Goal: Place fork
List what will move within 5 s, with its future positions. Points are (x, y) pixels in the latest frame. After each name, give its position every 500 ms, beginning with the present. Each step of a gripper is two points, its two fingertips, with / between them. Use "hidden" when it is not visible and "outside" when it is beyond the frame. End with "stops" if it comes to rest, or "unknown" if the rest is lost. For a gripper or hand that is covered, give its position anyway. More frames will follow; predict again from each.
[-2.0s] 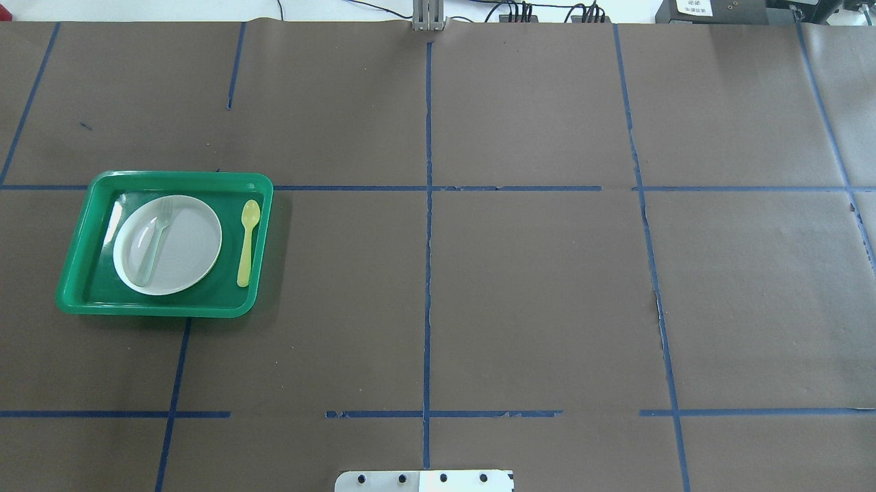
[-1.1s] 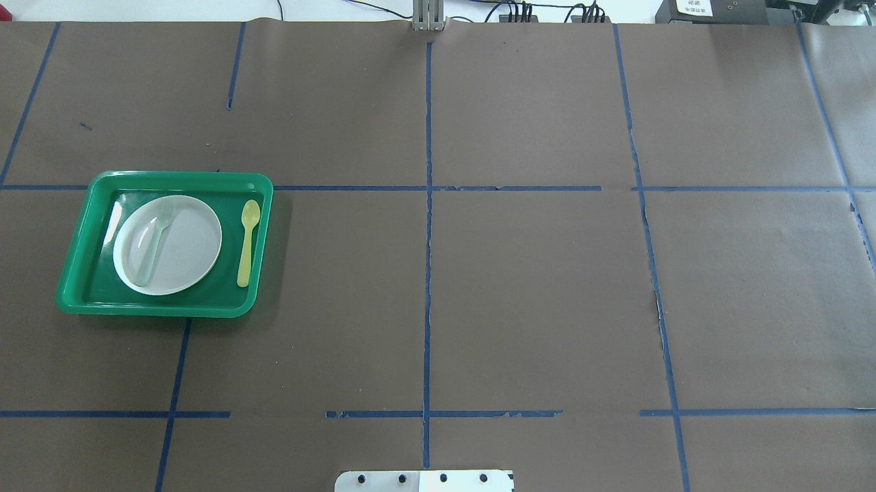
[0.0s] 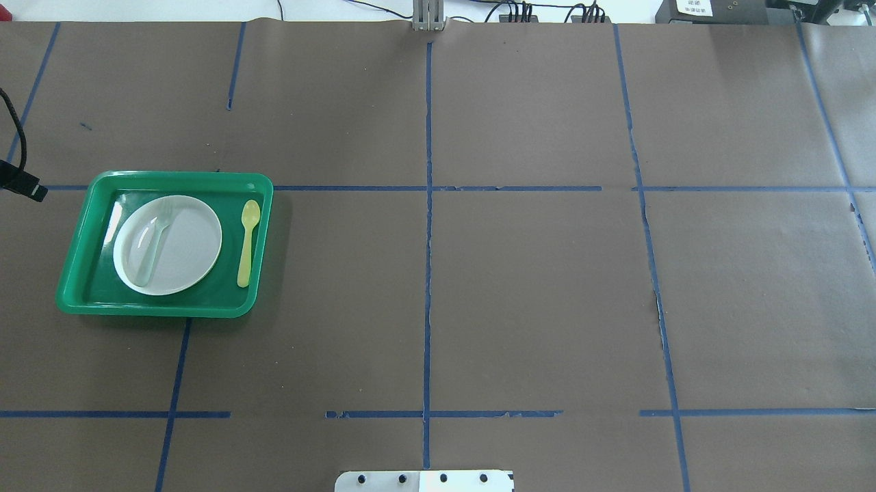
pale green plastic fork: (155, 246) (155, 246) (155, 246) (161, 248) (166, 250) (166, 250) (166, 250) (166, 250) (165, 249) (158, 247) (131, 250)
black robot gripper: (47, 190)/(41, 201) (133, 208)/(129, 222) (164, 220)/(160, 236) (170, 226)/(166, 242) (175, 228)/(172, 245) (175, 228)/(172, 245) (178, 230)/(175, 246) (181, 235)/(178, 250) (181, 242)/(178, 255) (169, 245)/(165, 253) (142, 249)/(138, 258)

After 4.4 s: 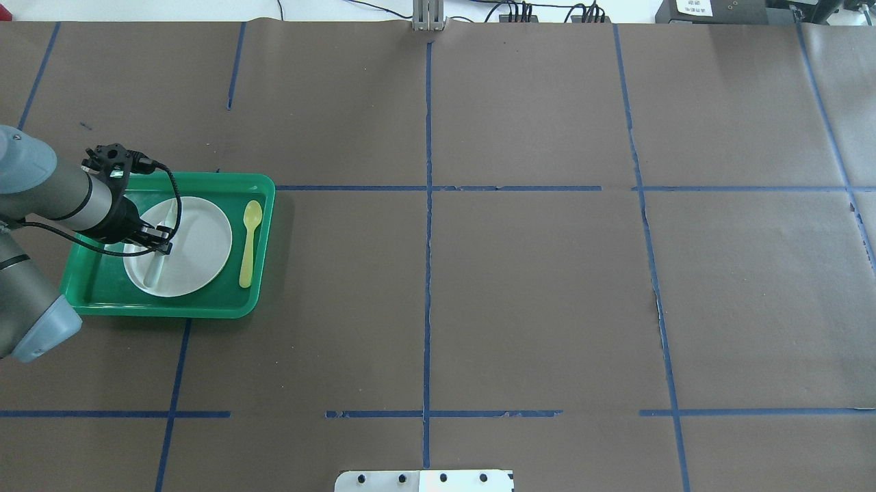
pale green plastic fork: (162, 246) (135, 250) (109, 253) stops
black robot gripper: (172, 245)/(168, 253) (146, 249)/(141, 257) (119, 253)/(114, 261) (113, 255)/(109, 264) (111, 237)/(108, 247) (107, 205)/(104, 219) (89, 182)/(85, 194) outside outside outside outside

